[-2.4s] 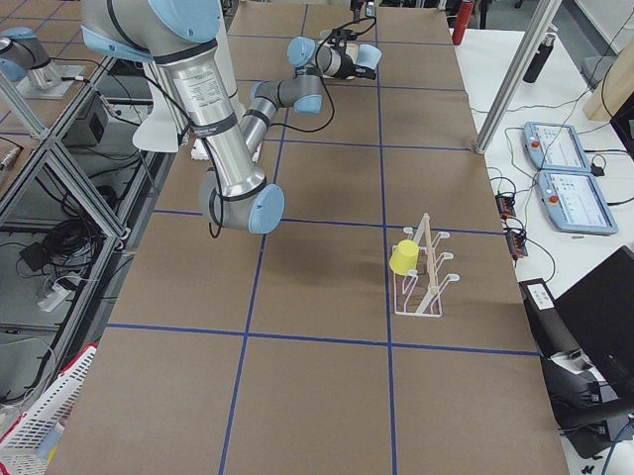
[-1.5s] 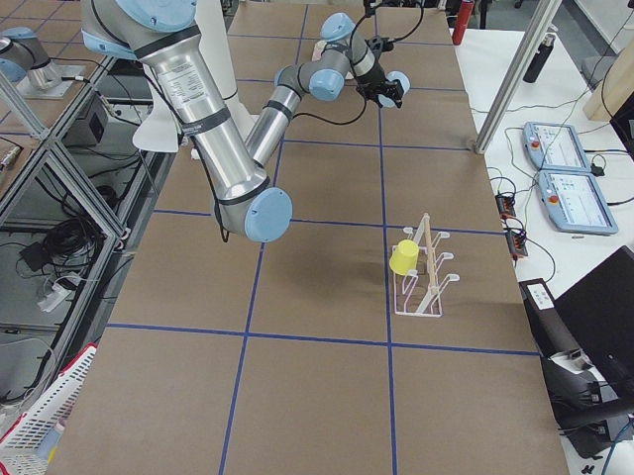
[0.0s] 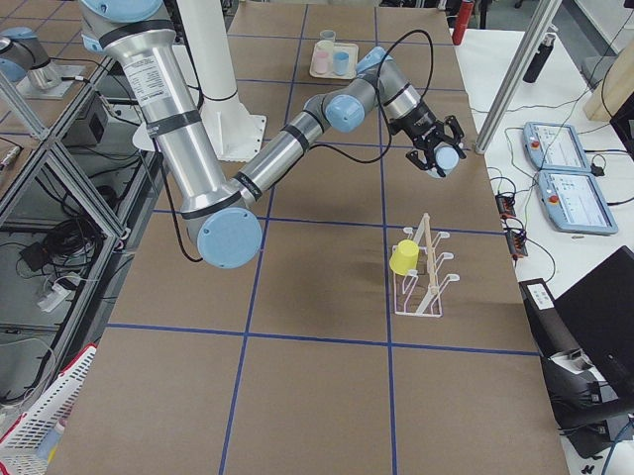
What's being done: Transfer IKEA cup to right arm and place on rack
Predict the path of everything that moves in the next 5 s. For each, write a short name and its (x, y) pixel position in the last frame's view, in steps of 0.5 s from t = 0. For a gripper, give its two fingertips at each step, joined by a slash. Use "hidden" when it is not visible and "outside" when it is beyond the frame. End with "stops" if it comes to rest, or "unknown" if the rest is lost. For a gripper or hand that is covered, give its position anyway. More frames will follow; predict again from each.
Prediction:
pale blue cup: (443, 161) (459, 191) (470, 215) (467, 226) (464, 238) (461, 245) (460, 247) (458, 248) (446, 259) stops
robot's right gripper: (445, 176)/(463, 160) (466, 200)/(482, 185) (480, 229)/(494, 214) (477, 243)/(490, 229) (472, 249)/(485, 235) (469, 254)/(483, 240) (467, 255)/(480, 242) (465, 255)/(479, 242) (460, 255)/(480, 236) (461, 252)/(480, 233) (462, 237)/(483, 216)

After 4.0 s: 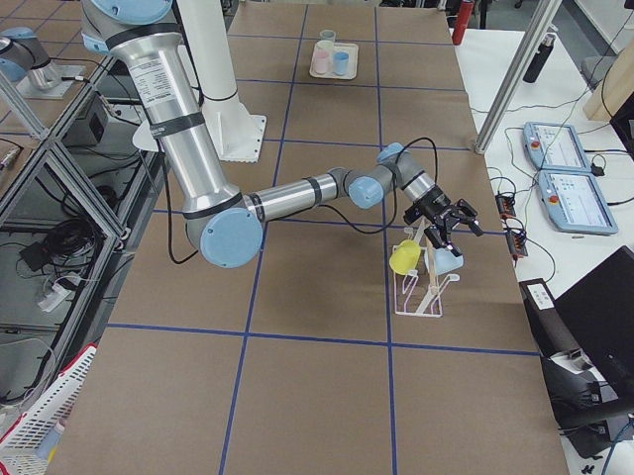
robot's left gripper: outside/(366, 0) outside/(367, 0) outside/(367, 0) outside outside (368, 5)/(363, 10) (358, 28)/(353, 35) (348, 38)/(344, 46) (344, 45)/(341, 52) (342, 51)/(340, 55) (340, 55)/(340, 55)
robot's right gripper: (460, 255)/(480, 236) (461, 252)/(481, 233) (461, 236)/(483, 214) (450, 218)/(477, 198) (428, 194)/(458, 185) (411, 167)/(436, 173) (402, 152)/(422, 166) (393, 151)/(412, 166) stops

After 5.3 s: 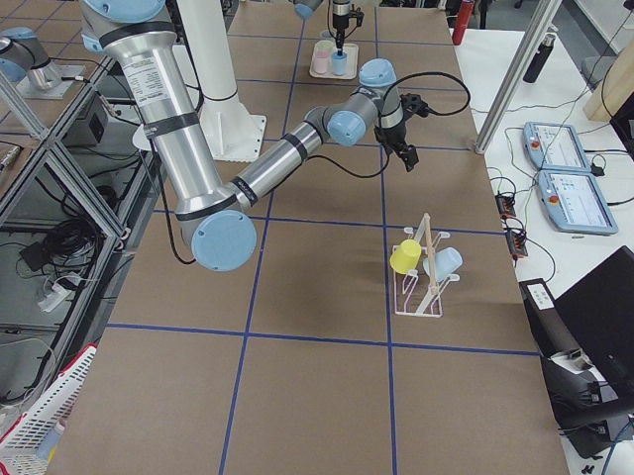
light blue cup: (339, 63) (348, 50) (357, 40) (364, 35) (368, 29) (371, 23) (369, 24) (366, 29) (364, 31) (362, 33) (360, 35)
robot's left gripper: (340, 54)/(339, 54) (349, 42)/(349, 42) (355, 32)/(355, 32) (361, 28)/(361, 28) (362, 20)/(362, 20) (364, 16)/(364, 16) (361, 20)/(361, 20) (358, 24)/(358, 24) (356, 27)/(357, 26) (354, 29)/(355, 29) (353, 31)/(353, 31)
robot's right gripper: (390, 154)/(409, 169) (392, 143)/(412, 157) (394, 115)/(416, 127) (389, 97)/(410, 104) (379, 81)/(401, 86) (364, 68)/(386, 72) (353, 57)/(375, 61) (350, 50)/(371, 53) (349, 49)/(371, 50) stops

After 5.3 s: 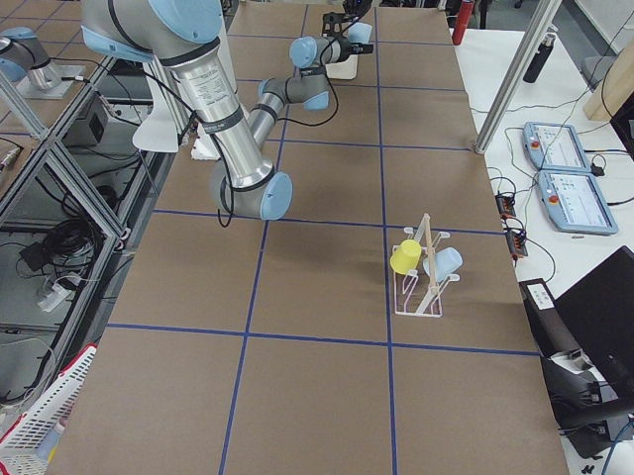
light blue cup: (359, 37) (359, 38) (359, 40) (359, 43) (365, 54) (378, 76) (396, 99) (416, 124) (436, 148) (451, 172) (464, 194)
robot's left gripper: (352, 31)/(352, 31) (352, 32)/(352, 32) (352, 33)/(354, 33) (351, 25)/(367, 21) (359, 21)/(374, 17) (366, 23)/(376, 19) (374, 21)/(378, 20) (377, 12)/(377, 16) (371, 10)/(370, 14) stops
robot's right gripper: (351, 47)/(371, 47) (355, 47)/(371, 47) (356, 49)/(371, 49) (356, 52)/(371, 52) (358, 60)/(372, 60) (371, 85)/(386, 85) (390, 112)/(406, 110) (408, 142)/(426, 135) (433, 168)/(452, 153) (460, 187)/(475, 169) (469, 208)/(483, 191)

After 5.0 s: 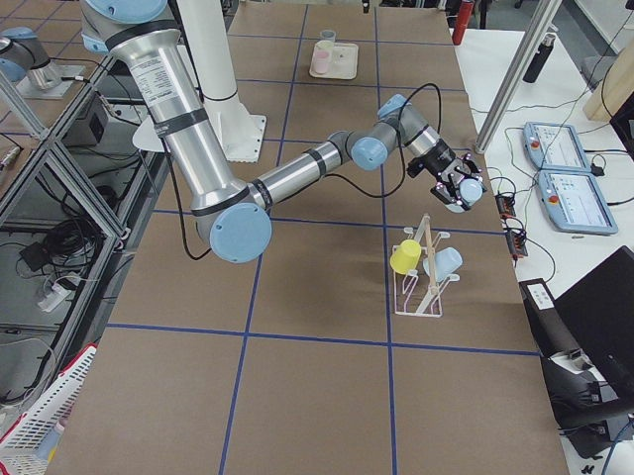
light blue cup: (465, 195) (467, 207) (467, 217) (463, 221) (458, 225) (457, 226) (455, 227) (453, 229) (451, 231) (448, 235) (445, 239)
robot's right gripper: (469, 208)/(483, 192) (473, 224)/(487, 209) (473, 230)/(486, 214) (468, 233)/(481, 217) (464, 237)/(477, 222) (461, 240)/(474, 226) (460, 240)/(472, 226) (459, 240)/(471, 225) (457, 242)/(469, 228) stops

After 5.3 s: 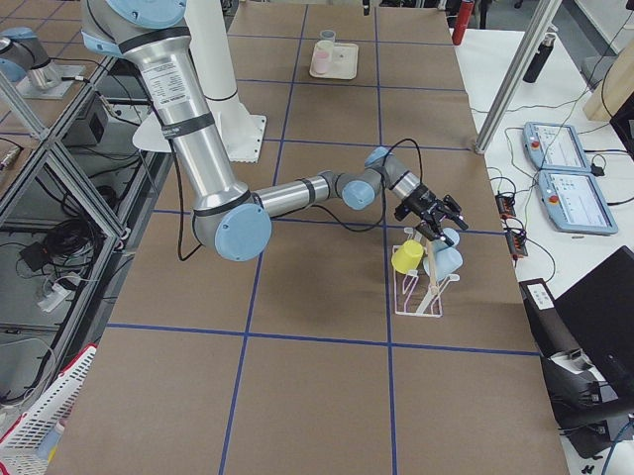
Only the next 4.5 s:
robot's left gripper: (367, 11)/(366, 15) (367, 11)/(366, 15) (367, 11)/(366, 15) (368, 10)/(366, 15) (370, 9)/(367, 15) (357, 11)/(352, 20) (345, 15)/(340, 23) (339, 22)/(334, 30) (335, 25)/(330, 33) (331, 32)/(330, 33)
robot's right gripper: (453, 244)/(465, 229) (453, 232)/(469, 212) (450, 213)/(471, 190) (425, 195)/(452, 179) (407, 166)/(430, 168) (383, 152)/(403, 163) (375, 146)/(393, 159) stops

